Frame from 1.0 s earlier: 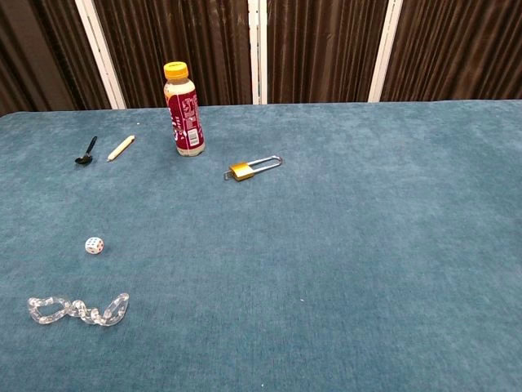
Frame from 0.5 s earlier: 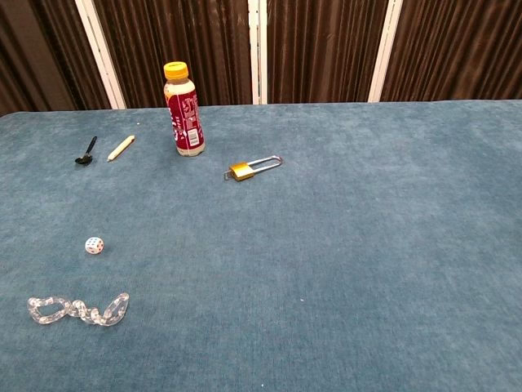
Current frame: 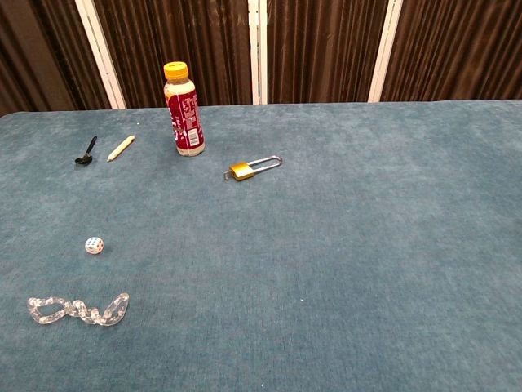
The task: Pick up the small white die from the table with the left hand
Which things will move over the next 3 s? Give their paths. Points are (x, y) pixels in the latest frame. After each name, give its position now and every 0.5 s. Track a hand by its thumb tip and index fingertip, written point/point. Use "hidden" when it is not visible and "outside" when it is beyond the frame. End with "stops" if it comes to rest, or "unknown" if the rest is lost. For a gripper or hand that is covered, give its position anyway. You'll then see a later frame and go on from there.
small white die: (95, 245) (95, 245) (95, 245) (95, 245) (95, 245) (108, 226) (137, 190)
robot hand with orange fingertips: outside (28, 239)/(49, 204) (68, 248)/(86, 222) (86, 256)/(101, 234) (87, 260)/(99, 239) (102, 228)/(114, 216) (125, 185)/(142, 164)

